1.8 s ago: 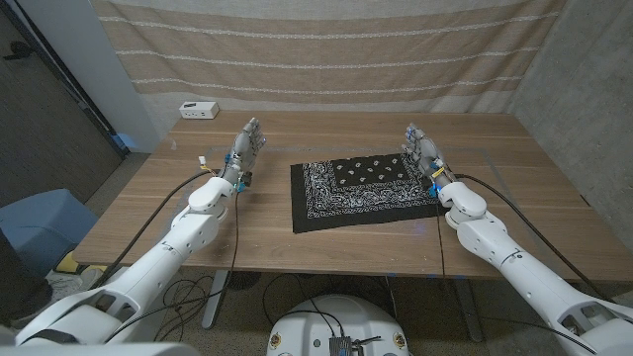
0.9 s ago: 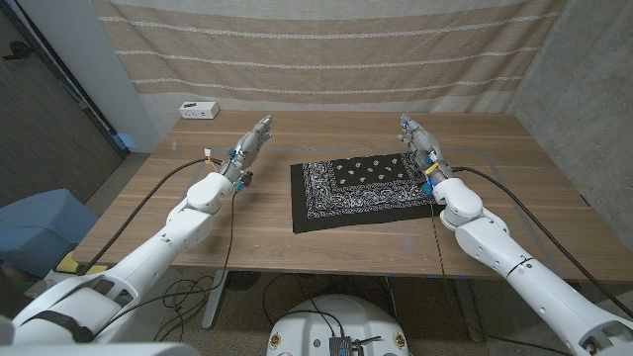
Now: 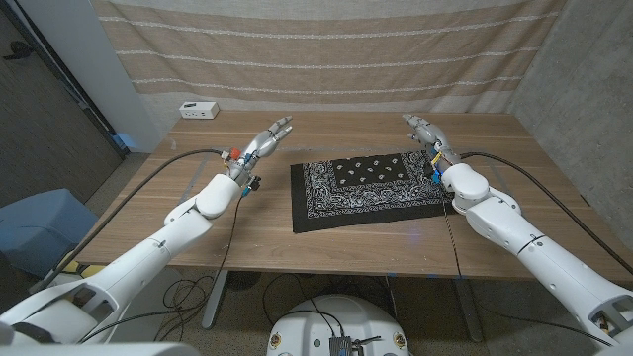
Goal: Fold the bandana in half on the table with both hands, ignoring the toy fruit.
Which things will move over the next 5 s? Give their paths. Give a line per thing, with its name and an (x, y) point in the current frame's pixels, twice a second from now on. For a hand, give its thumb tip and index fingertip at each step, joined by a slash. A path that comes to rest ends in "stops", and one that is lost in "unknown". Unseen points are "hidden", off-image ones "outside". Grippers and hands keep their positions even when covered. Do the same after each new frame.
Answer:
left robot hand: (292, 128)/(292, 118) (301, 138)/(302, 125) (310, 149)/(312, 134) (319, 163)/(322, 149) (325, 176)/(328, 163) (325, 187)/(331, 175) (325, 195)/(331, 185) (324, 201)/(329, 192) (323, 205)/(328, 199) (325, 208)/(327, 202) (327, 210)/(327, 207)
right robot hand: (408, 134)/(404, 116) (413, 134)/(405, 119) (418, 135)/(408, 123) (423, 137)/(414, 128) (425, 140)/(419, 135) (427, 146)/(422, 142) (429, 151)/(424, 147) (430, 155)/(426, 152) stops

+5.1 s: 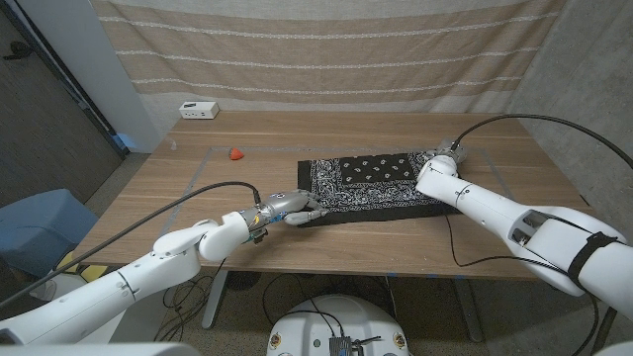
black paisley bandana: (381, 188) (381, 187) (382, 183) (383, 180) (382, 178) (372, 177) (363, 178) (357, 178) (353, 178) (347, 180) (341, 182)
right robot hand: (428, 157)/(424, 155) (422, 156)/(420, 153) (417, 145)/(416, 140) (415, 134)/(415, 129) (403, 129)/(405, 122) (389, 122)/(393, 116) (378, 117)/(383, 111) (368, 110)/(373, 105) (355, 106)/(360, 103) (338, 110)/(342, 107) (320, 115)/(323, 112)

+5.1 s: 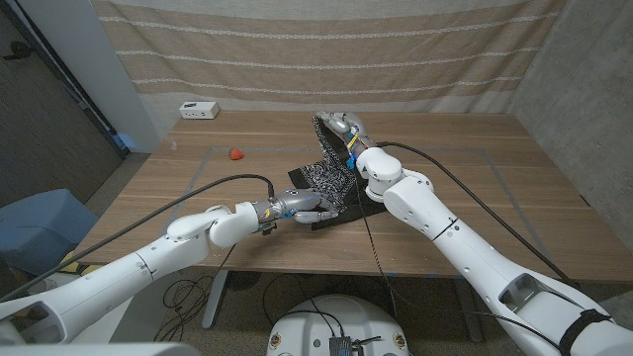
left robot hand: (337, 214)/(335, 209) (337, 214)/(335, 209) (337, 214)/(335, 209) (334, 213)/(333, 208) (330, 202)/(331, 196) (325, 189)/(329, 180) (314, 180)/(319, 171) (299, 173)/(303, 166) (287, 168)/(288, 162) (282, 165)/(280, 160) (281, 165)/(279, 159)
right robot hand: (316, 116)/(319, 113) (301, 128)/(304, 124) (287, 144)/(288, 139) (302, 139)/(294, 126) (315, 132)/(309, 116) (327, 124)/(331, 115) (334, 129)/(344, 123) (339, 144)/(352, 137) (343, 158)/(360, 151) (345, 168)/(362, 161) (345, 176)/(362, 167)

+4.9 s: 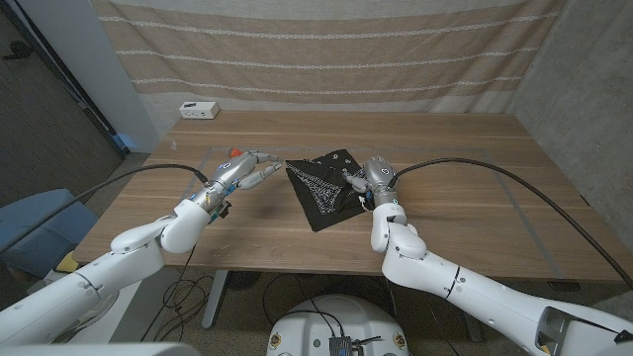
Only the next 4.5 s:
black paisley bandana: (334, 188) (334, 188) (329, 189) (325, 190) (324, 190) (324, 191) (320, 193) (316, 197) stops
left robot hand: (281, 165)/(279, 159) (282, 165)/(280, 160) (283, 166)/(282, 161) (283, 166)/(284, 161) (283, 162)/(285, 156) (281, 152)/(284, 144) (278, 145)/(282, 135) (275, 142)/(280, 133) (274, 146)/(279, 136) (272, 150)/(278, 140)
right robot hand: (344, 174)/(362, 166) (347, 184)/(362, 171) (343, 179)/(350, 166) (338, 173)/(342, 159) (328, 173)/(331, 158) (311, 185)/(311, 169) (295, 206)/(292, 190) (284, 218)/(284, 204) (292, 195)/(293, 185) (307, 170)/(307, 162)

